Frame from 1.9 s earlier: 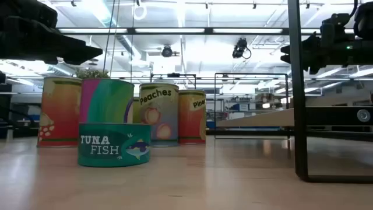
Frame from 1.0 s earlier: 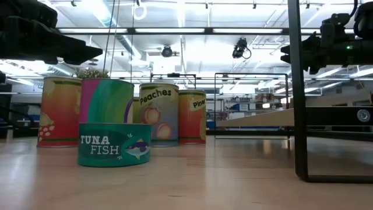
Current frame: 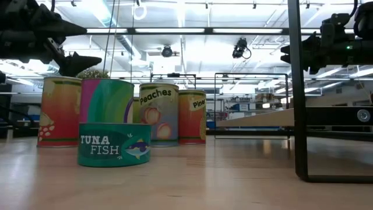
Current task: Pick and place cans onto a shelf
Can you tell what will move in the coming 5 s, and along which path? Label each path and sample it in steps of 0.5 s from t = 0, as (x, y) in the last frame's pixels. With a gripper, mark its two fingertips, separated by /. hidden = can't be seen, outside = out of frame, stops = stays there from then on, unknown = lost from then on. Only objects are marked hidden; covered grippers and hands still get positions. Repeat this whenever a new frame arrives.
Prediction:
red and yellow corn can: (61, 112) (61, 112) (61, 112) (61, 112) (61, 112) (61, 112) (62, 112) (72, 107) (93, 80) (114, 54) (152, 47)
rainbow striped can: (106, 116) (106, 116) (106, 116) (106, 116) (106, 116) (106, 116) (106, 116) (107, 115) (110, 115) (113, 115) (114, 115)
robot's left gripper: (101, 61)/(87, 33) (104, 49)/(94, 21) (106, 50)/(103, 27) (118, 61)/(118, 44) (104, 63)/(94, 39) (31, 77)/(16, 44) (36, 113)/(13, 113) (79, 106)/(73, 102) (80, 107)/(75, 102) (89, 72)/(83, 51) (156, 49)/(154, 37)
robot's right gripper: (280, 51)/(280, 58) (283, 36)/(283, 47) (290, 22)/(290, 36) (282, 17)/(281, 30) (278, 22)/(270, 34) (280, 20)/(269, 32) (281, 13)/(270, 26) (281, 13)/(270, 26) (281, 14)/(270, 26) (278, 16)/(268, 28) (273, 21)/(264, 34)

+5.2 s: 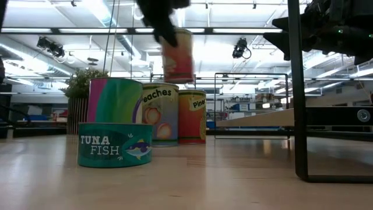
red and yellow corn can: (178, 56) (231, 71) (249, 92) (250, 95) (250, 97) (251, 97) (252, 97) (252, 97) (255, 97) (268, 97) (274, 97)
robot's left gripper: (180, 57)/(179, 47) (231, 68)/(229, 62) (248, 86)/(248, 83) (246, 83)/(246, 83) (239, 75)/(239, 82) (224, 54)/(225, 55) (201, 64)/(199, 63) (177, 51)/(176, 48) (157, 41)/(156, 34) (148, 48)/(146, 43) (143, 57)/(139, 52)
robot's right gripper: (271, 23)/(263, 35) (265, 52)/(261, 60) (267, 59)/(270, 68) (264, 42)/(265, 53) (267, 26)/(264, 39) (265, 27)/(261, 39) (243, 55)/(242, 58) (225, 70)/(229, 68) (228, 87)/(231, 81) (247, 91)/(250, 84) (237, 76)/(241, 71)

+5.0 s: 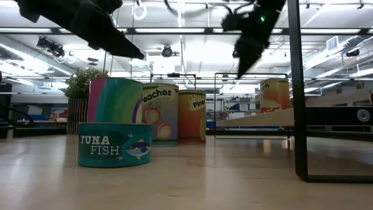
orange pineapple can: (190, 117) (190, 117) (190, 117) (190, 117) (190, 117) (196, 96) (219, 91) (232, 96) (235, 99) stops
robot's left gripper: (143, 57)/(139, 52) (126, 22)/(123, 11) (117, 20)/(112, 3) (117, 27)/(112, 9) (116, 28)/(112, 10) (116, 28)/(112, 11) (116, 30)/(112, 12) (116, 31)/(112, 14) stops
robot's right gripper: (237, 76)/(241, 71) (201, 48)/(201, 52) (185, 67)/(184, 69) (186, 91)/(182, 90) (190, 104)/(184, 101) (195, 84)/(189, 82) (216, 66)/(213, 67) (229, 87)/(227, 85) (242, 89)/(237, 86) (252, 84)/(247, 79) (248, 80)/(243, 68)

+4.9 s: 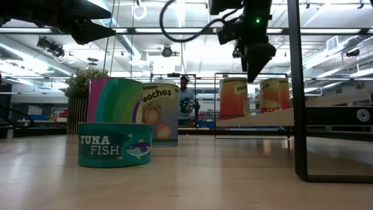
robot's right gripper: (250, 82)/(244, 71) (220, 66)/(221, 58) (209, 82)/(213, 70) (229, 82)/(230, 69) (256, 73)/(254, 60) (279, 79)/(275, 66) (296, 85)/(292, 70) (290, 90)/(287, 73) (295, 94)/(292, 81) (229, 54)/(234, 57) (185, 49)/(191, 53)

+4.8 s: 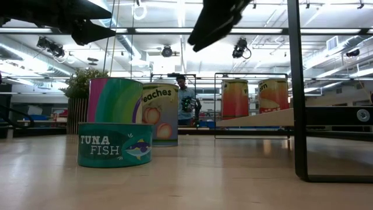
red and yellow corn can: (273, 97) (273, 97) (273, 97) (273, 97) (273, 97) (272, 97) (266, 96) (257, 94) stops
robot's right gripper: (190, 44)/(194, 50) (210, 70)/(216, 69) (230, 62)/(234, 59) (264, 61)/(272, 54) (276, 72)/(288, 70) (272, 81)/(286, 83) (267, 84)/(279, 90) (261, 78)/(272, 87) (247, 75)/(259, 83) (221, 46)/(231, 57) (179, 48)/(187, 56)

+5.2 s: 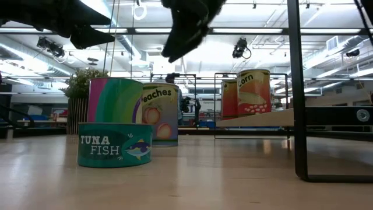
yellow and purple peaches can: (159, 115) (159, 115) (159, 115) (159, 115) (159, 115) (162, 94) (184, 51) (215, 52) (246, 54) (271, 62) (273, 82)
robot's right gripper: (164, 54)/(169, 61) (155, 63)/(153, 70) (154, 79)/(151, 81) (154, 87)/(154, 88) (158, 98)/(158, 98) (161, 77)/(164, 78) (182, 36)/(185, 43) (209, 28)/(212, 36) (243, 32)/(250, 37) (265, 52)/(274, 55) (264, 77)/(275, 78)

